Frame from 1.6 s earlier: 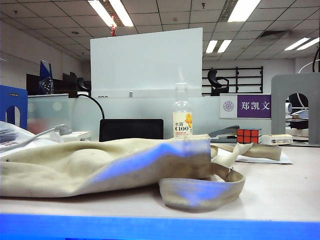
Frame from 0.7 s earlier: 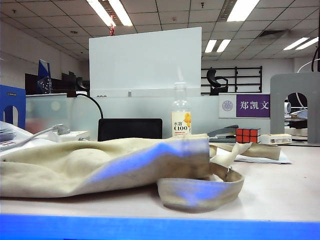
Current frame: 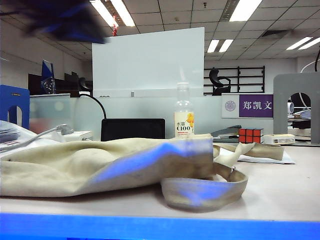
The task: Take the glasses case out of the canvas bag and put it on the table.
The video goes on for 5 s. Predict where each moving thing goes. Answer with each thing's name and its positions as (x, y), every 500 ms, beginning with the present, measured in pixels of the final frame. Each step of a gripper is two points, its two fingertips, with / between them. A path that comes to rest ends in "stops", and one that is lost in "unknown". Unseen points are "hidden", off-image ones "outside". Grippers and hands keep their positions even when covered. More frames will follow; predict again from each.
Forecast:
cream canvas bag: (114, 169) (114, 169) (114, 169) (114, 169) (117, 166) (122, 151) (123, 128) (126, 119) (133, 128) (135, 140) (140, 164)
left gripper: (95, 42)/(106, 42) (177, 77)/(198, 74) (225, 109)/(254, 106) (229, 138)/(264, 137) (242, 133)/(261, 134) outside outside outside outside outside outside

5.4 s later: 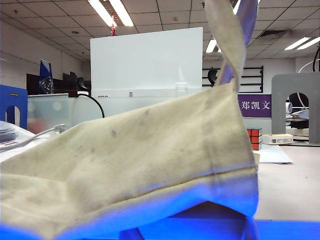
cream canvas bag: (139, 164) (136, 153) (130, 127) (121, 122) (106, 120) (91, 118) (96, 118) (132, 112) (116, 144) (88, 142) (84, 132)
blue cartoon glasses case: hidden hidden hidden hidden hidden hidden hidden hidden hidden (274, 128) (262, 159)
left gripper: outside outside outside outside outside outside outside outside outside (42, 50)/(48, 53) (54, 17)/(69, 21)
right gripper: outside outside (244, 72)/(250, 87) (188, 99)/(201, 112) (138, 119)/(160, 137) (87, 140)/(119, 163) (89, 157)/(127, 176) (146, 155)/(186, 162) (210, 111)/(250, 110) (244, 134)/(283, 129) (232, 160)/(271, 156)

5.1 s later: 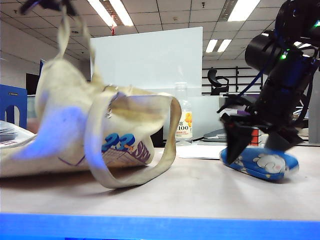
cream canvas bag: (85, 130) (92, 152) stops
right gripper: (229, 164)/(267, 159) (237, 39)/(257, 45) outside outside outside outside outside outside outside outside outside

